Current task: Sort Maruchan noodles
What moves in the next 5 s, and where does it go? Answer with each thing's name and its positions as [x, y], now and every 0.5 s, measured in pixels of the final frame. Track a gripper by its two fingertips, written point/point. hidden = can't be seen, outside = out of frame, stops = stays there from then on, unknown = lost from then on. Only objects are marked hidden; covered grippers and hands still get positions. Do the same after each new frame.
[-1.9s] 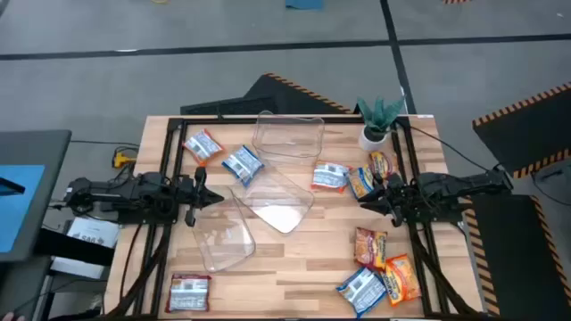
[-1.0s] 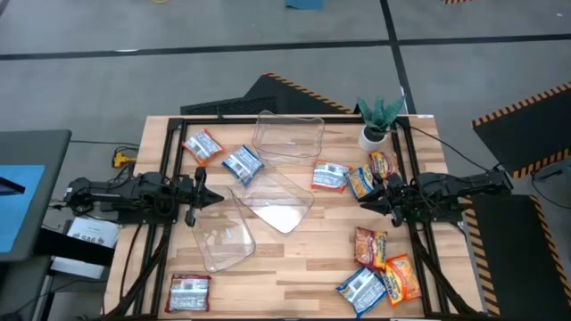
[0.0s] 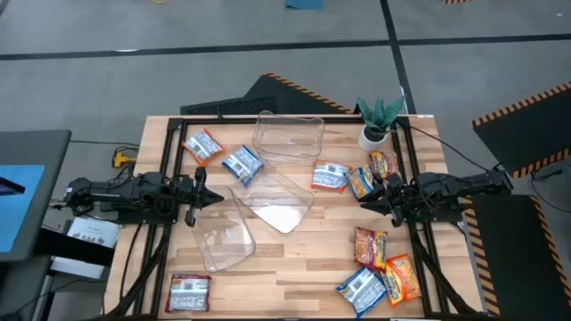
robot's left gripper: [223, 200]/[223, 200] [223, 200]/[223, 200] [223, 200]/[223, 200] [223, 200]/[223, 200] [223, 200]/[223, 200] [223, 200]/[223, 200] [223, 200]/[223, 200] [223, 200]/[223, 200] [223, 200]/[223, 200] [224, 194]/[224, 194] [220, 164]/[222, 169]

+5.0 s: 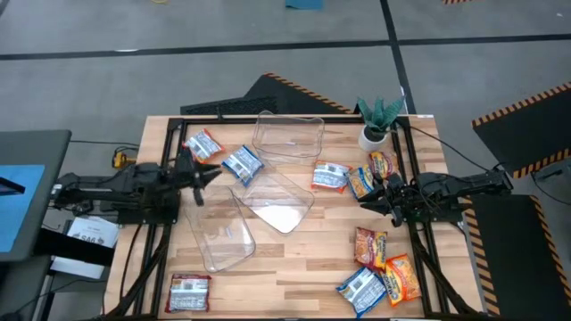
robot's left gripper: [220, 164]/[222, 169] [220, 147]/[227, 154] [228, 159]/[235, 164] [229, 160]/[236, 165] [230, 158]/[237, 162] [228, 152]/[235, 158] [233, 155]/[238, 160] [223, 149]/[223, 149] [220, 147]/[221, 148] [225, 149]/[234, 155] [228, 153]/[236, 159]

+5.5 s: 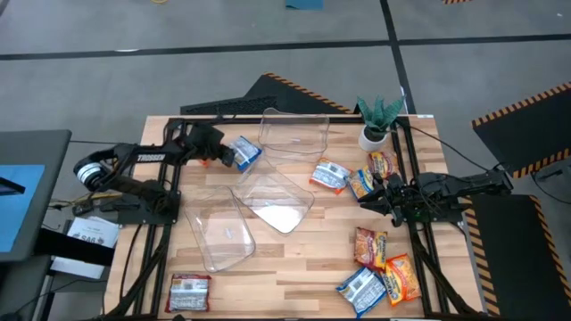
blue ramen packet: [242, 153] [228, 152] [220, 160] [220, 163] [220, 163] [218, 161] [220, 154] [214, 181] [216, 213] [221, 219] [220, 219]
robot's left gripper: [230, 152]/[231, 152] [222, 139]/[222, 139] [217, 138]/[217, 138] [213, 145]/[215, 148] [212, 148]/[220, 153] [214, 151]/[214, 151] [218, 139]/[218, 139] [211, 173]/[211, 173] [223, 215]/[223, 215] [230, 219]/[230, 219] [201, 270]/[201, 270]

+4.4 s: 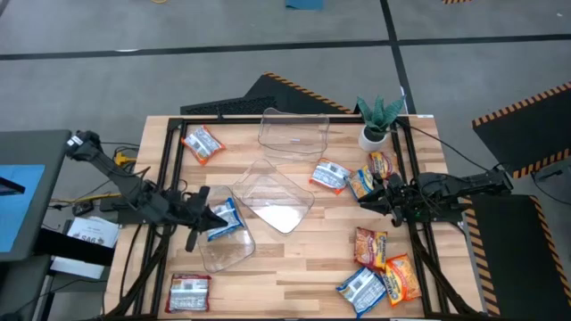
robot's left gripper: [229, 223]/[229, 223] [217, 254]/[217, 254] [196, 280]/[196, 280] [201, 280]/[194, 284] [177, 307]/[167, 309] outside outside [245, 230]/[244, 237] [228, 228]/[224, 235] [219, 223]/[215, 230] [220, 223]/[216, 230]
robot's right gripper: [361, 207]/[358, 201] [361, 206]/[358, 201] [361, 206]/[358, 201] [361, 206]/[358, 201] [361, 206]/[358, 201] [361, 206]/[358, 201] [362, 206]/[359, 200] [374, 195]/[370, 188] [354, 208]/[350, 201] [320, 232]/[319, 225] [352, 243]/[357, 239]

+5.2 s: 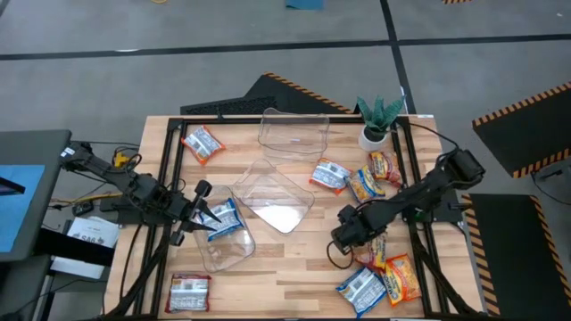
dark red ramen packet: [370, 248] [371, 248] [371, 248] [368, 244] [351, 229] [340, 220] [341, 221] [344, 222] [349, 227] [353, 230] [357, 231]
clear plastic container: [272, 196] [272, 196] [272, 196] [272, 196] [272, 196] [272, 196] [272, 196] [277, 194] [288, 190] [292, 190] [295, 191]
robot's right gripper: [353, 238]/[358, 234] [359, 227]/[364, 224] [360, 227]/[364, 224] [359, 226]/[360, 226] [341, 209]/[341, 208] [327, 206]/[331, 202] [325, 210]/[333, 198] [328, 211]/[336, 201] [337, 213]/[346, 203] [341, 219]/[350, 208] [350, 214]/[351, 214]

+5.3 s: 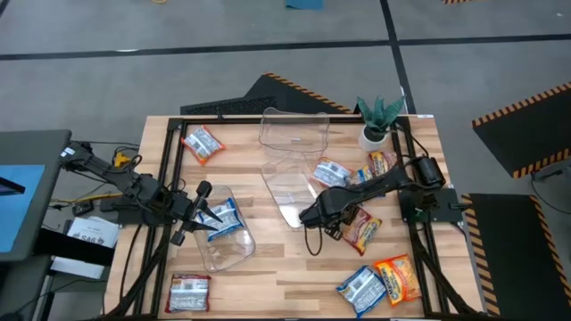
dark red ramen packet: [360, 231] [360, 231] [360, 231] [354, 232] [349, 222] [346, 204] [333, 169] [314, 128] [307, 133] [304, 136] [302, 138]
robot's left gripper: [222, 223]/[218, 230] [222, 223]/[218, 230] [222, 223]/[218, 230] [222, 223]/[218, 230] [222, 223]/[218, 230] [222, 223]/[218, 230] [223, 220]/[219, 227] [225, 216]/[222, 223] [227, 207]/[226, 214] stops
robot's right gripper: [353, 214]/[353, 214] [367, 228]/[370, 224] [366, 224]/[376, 220] [355, 225]/[366, 221] [361, 222]/[362, 222] [360, 206]/[360, 206] [333, 161]/[334, 161] [311, 116]/[311, 116] [304, 126]/[306, 125] [323, 147]/[333, 139] [369, 191]/[379, 184]

